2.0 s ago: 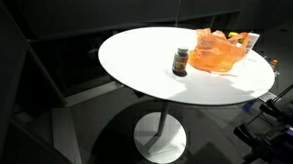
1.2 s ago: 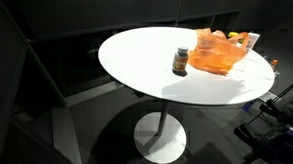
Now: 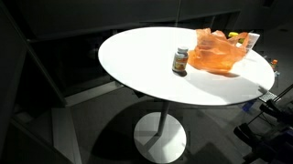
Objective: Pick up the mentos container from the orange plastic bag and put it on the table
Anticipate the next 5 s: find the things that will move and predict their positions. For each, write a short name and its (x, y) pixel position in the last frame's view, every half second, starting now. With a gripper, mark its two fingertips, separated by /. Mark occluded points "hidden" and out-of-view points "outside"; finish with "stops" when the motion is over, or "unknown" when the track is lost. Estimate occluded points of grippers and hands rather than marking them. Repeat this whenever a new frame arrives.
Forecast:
gripper: outside/(267, 7) (263, 5)/(255, 12) (263, 6)/(254, 13) (248, 18)/(241, 24) (238, 31)/(235, 35) (229, 35)/(228, 41) (219, 37)/(220, 44) (212, 36)/(214, 43) (210, 39)/(212, 45) (210, 39)/(211, 45) (208, 39)/(208, 44)

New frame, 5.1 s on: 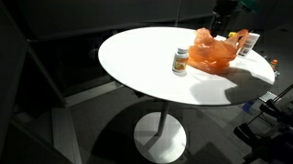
blue mentos container: (206, 53) (207, 53) (210, 50) (220, 40) (222, 25) (215, 20) (209, 26) (206, 33) (205, 37) (198, 42) (188, 49)
gripper: (208, 39)/(208, 44) (208, 43)/(206, 46) (213, 41)/(211, 44) (228, 35)/(225, 38) (230, 20)/(229, 23) (223, 13)/(223, 16) (215, 20)/(218, 22) (213, 29)/(217, 32) (212, 30)/(216, 33) (203, 35)/(208, 40) (188, 41)/(192, 46)

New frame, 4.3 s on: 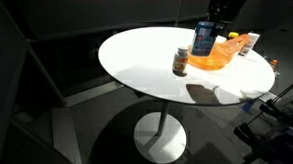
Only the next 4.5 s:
blue mentos container: (203, 39) (192, 45) (185, 53) (178, 61) (174, 67) stops
gripper: (209, 32)/(213, 37) (196, 38)/(200, 43) (182, 46)/(185, 51) (178, 53)/(180, 58) (176, 55)/(179, 62) (174, 49)/(179, 60) (185, 33)/(185, 41) (215, 26)/(214, 29) (265, 14)/(261, 15) outside

